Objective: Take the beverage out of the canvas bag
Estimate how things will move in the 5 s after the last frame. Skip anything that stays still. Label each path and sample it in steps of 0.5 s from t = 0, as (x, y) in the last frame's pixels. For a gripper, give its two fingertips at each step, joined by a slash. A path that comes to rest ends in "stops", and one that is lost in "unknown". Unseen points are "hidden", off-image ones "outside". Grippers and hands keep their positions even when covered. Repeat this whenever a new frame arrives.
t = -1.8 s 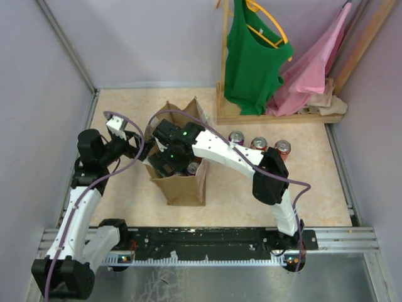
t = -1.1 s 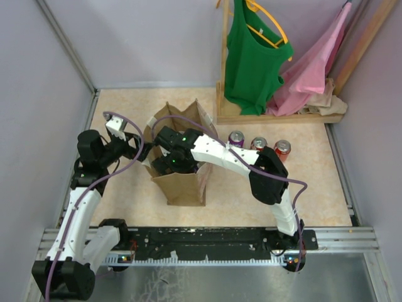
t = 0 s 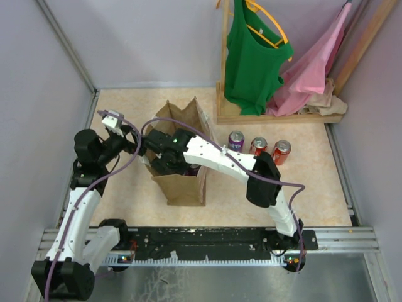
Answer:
robot's left gripper: (135, 127)/(153, 136) (129, 112)/(149, 124) (120, 115)/(143, 130) (123, 114)/(145, 128) (127, 115)/(148, 128) (131, 116)/(150, 129) (132, 116)/(151, 129) (133, 117)/(152, 129) (133, 117)/(152, 129) (133, 118)/(153, 130) (119, 128)/(141, 132)
robot's right gripper: (174, 180)/(185, 169) (175, 165)/(186, 153) (176, 134)/(191, 124) (182, 120)/(198, 111) (249, 114)/(271, 115) (257, 166)/(275, 170) (260, 168)/(275, 174) (259, 170)/(274, 177) (258, 165)/(279, 175) (230, 119)/(256, 123) (175, 136)/(196, 129)

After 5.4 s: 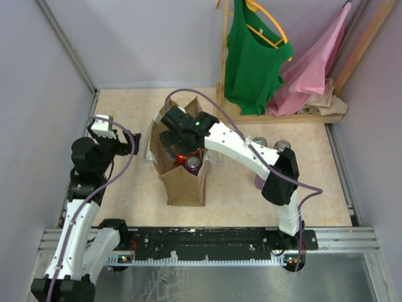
purple soda can: (192, 166) (192, 166) (193, 165) (192, 166) (193, 166) (193, 166) (193, 167) (190, 161) (179, 127) (182, 126) (184, 127)
robot's right gripper: (173, 158)/(195, 148) (172, 166)/(192, 156) (171, 163)/(191, 153) (169, 156)/(190, 145) (174, 160)/(195, 149) (177, 165)/(197, 156) (182, 166)/(196, 159) (185, 165)/(197, 159) (170, 119)/(184, 113) (173, 122)/(187, 116) (174, 123)/(188, 117)

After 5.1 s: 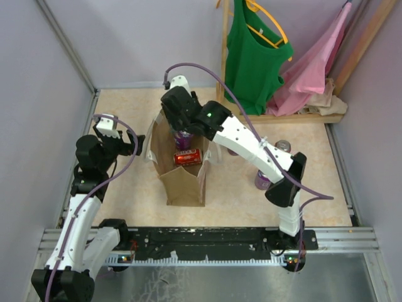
purple soda can: (185, 127) hidden hidden (236, 164) (235, 172) (236, 175) stops
robot's right gripper: (175, 122)/(190, 116) (192, 101)/(209, 98) (220, 107)/(237, 106) (230, 157)/(245, 156) (230, 163)/(244, 164) (231, 165)/(244, 167) (229, 166)/(248, 168) (228, 116)/(251, 120) (169, 114)/(195, 106) (177, 171)/(196, 156) (175, 184)/(193, 169)

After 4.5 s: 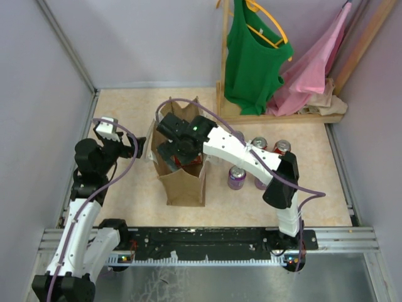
robot's right gripper: (176, 169)/(195, 154) (176, 184)/(193, 169) (175, 188)/(191, 172) (180, 188)/(195, 176) (187, 183)/(187, 183) (177, 146)/(177, 145) (170, 133)/(180, 127) (182, 183)/(198, 167) (181, 188)/(196, 171) (185, 194)/(199, 178) (198, 194)/(199, 193)

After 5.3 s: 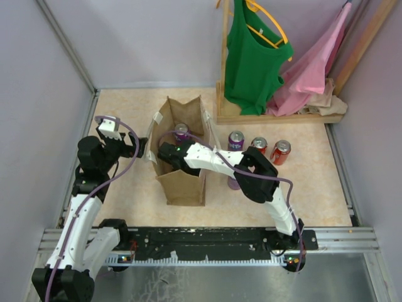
robot's left gripper: (126, 133)/(147, 138) (126, 133)/(146, 137) (126, 133)/(146, 137) (118, 123)/(141, 127) (107, 144)/(130, 143) (98, 147)/(120, 142) (99, 136)/(122, 135) (98, 135)/(122, 134) (103, 138)/(127, 139) (106, 139)/(129, 141) (110, 139)/(132, 141)
robot's right gripper: (198, 183)/(198, 183) (181, 136)/(181, 136) (186, 129)/(189, 127) (196, 110)/(219, 99) (240, 67)/(261, 62) (214, 44)/(228, 39) (193, 73)/(208, 66) (174, 106)/(191, 99) (169, 142)/(190, 133) (172, 141)/(193, 135) (173, 132)/(194, 127)

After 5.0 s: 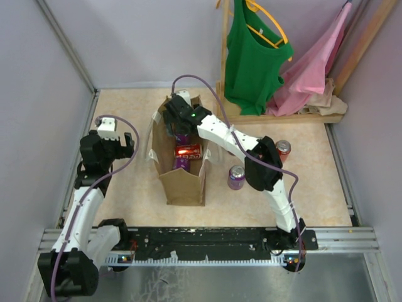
purple soda can: (182, 135) (182, 135) hidden hidden hidden hidden (191, 138) (184, 125) (176, 112) hidden hidden
robot's left gripper: (110, 139)/(133, 141) (111, 136)/(133, 139) (113, 137)/(135, 140) (113, 136)/(135, 140) (113, 137)/(135, 140) (114, 137)/(136, 140) (114, 137)/(136, 140) (115, 137)/(137, 140) (116, 136)/(138, 140) (118, 135)/(139, 139) (123, 135)/(144, 140)
robot's right gripper: (173, 132)/(194, 127) (171, 130)/(190, 126) (170, 140)/(189, 136) (172, 139)/(191, 136) (176, 136)/(190, 134) (179, 137)/(193, 134) (183, 133)/(198, 128) (175, 119)/(190, 114) (167, 107)/(184, 101) (211, 83)/(232, 81) (236, 113)/(255, 113)

